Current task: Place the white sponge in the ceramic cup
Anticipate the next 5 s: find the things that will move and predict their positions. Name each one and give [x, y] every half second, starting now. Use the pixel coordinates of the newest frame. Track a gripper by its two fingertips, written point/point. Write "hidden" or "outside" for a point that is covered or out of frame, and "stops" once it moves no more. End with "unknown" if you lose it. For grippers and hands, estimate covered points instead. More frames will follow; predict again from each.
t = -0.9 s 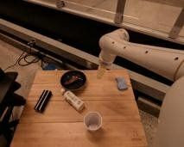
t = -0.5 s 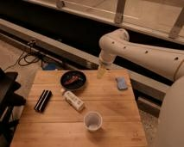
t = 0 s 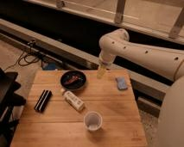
robot's right gripper: [98, 78]/[103, 61] [98, 78]/[103, 61] [98, 78]/[103, 61] [99, 77]/[104, 60] [100, 77]/[105, 60] [103, 77]/[110, 62] [117, 77]/[129, 66] [120, 77]/[132, 67] [119, 79]/[131, 69] [119, 80]/[131, 70] [118, 80]/[130, 71]

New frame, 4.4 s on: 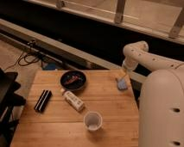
blue-gray sponge: [122, 84] [121, 83] [120, 83] [119, 83] [118, 83] [117, 83] [116, 82] [115, 82] [114, 82] [113, 82] [112, 83]
robot's right gripper: [119, 80]/[131, 70] [118, 79]/[130, 70] [115, 83]/[127, 76] [114, 86]/[126, 79] [114, 89]/[126, 83] [116, 89]/[124, 85] [118, 88]/[123, 85] [119, 86]/[120, 86] [116, 86]/[117, 85] [114, 86]/[115, 85] [112, 85]/[113, 85]

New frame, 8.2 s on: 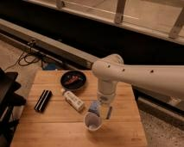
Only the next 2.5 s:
blue-gray sponge: [100, 110] [99, 113] [97, 116] [93, 120] stops
robot's right gripper: [104, 114]/[105, 111] [103, 116]/[104, 114] [101, 119]/[101, 117] [95, 127]/[97, 119] [95, 131]/[99, 112] [94, 132]/[99, 113]

